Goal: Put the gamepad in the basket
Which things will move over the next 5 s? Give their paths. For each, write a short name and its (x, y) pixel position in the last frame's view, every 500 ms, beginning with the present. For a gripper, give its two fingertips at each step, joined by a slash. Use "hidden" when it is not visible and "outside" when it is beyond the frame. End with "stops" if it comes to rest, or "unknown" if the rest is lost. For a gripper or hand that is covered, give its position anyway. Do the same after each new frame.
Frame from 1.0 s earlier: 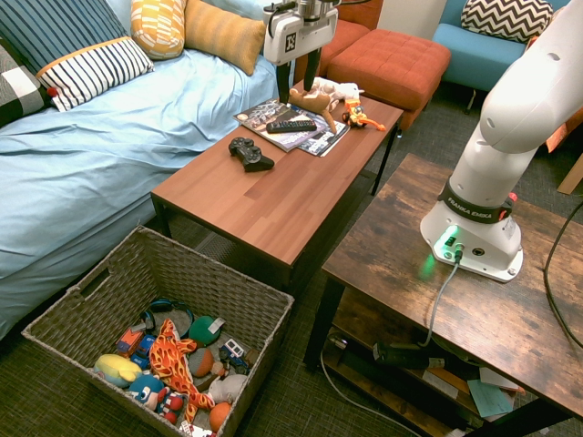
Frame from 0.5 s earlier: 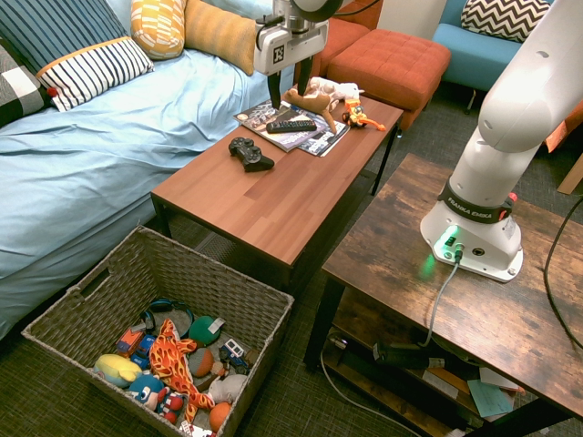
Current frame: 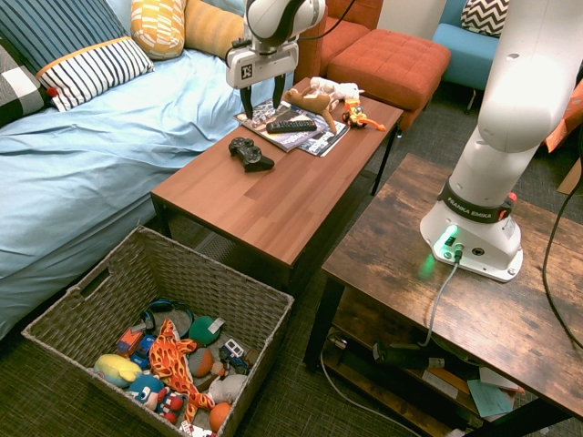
black gamepad: (251, 155) (251, 155) (251, 155) (251, 155) (250, 156) (246, 157) (237, 144) (201, 184) (161, 232) (158, 273) (161, 312)
robot gripper: (250, 119)/(275, 108) (235, 138)/(260, 127) (230, 151)/(254, 140) (229, 161)/(253, 150) (230, 163)/(252, 152) (231, 161)/(250, 152) (222, 150)/(241, 139) (185, 192)/(205, 179) (143, 243)/(165, 227) (141, 283)/(162, 266) (145, 322)/(166, 304)

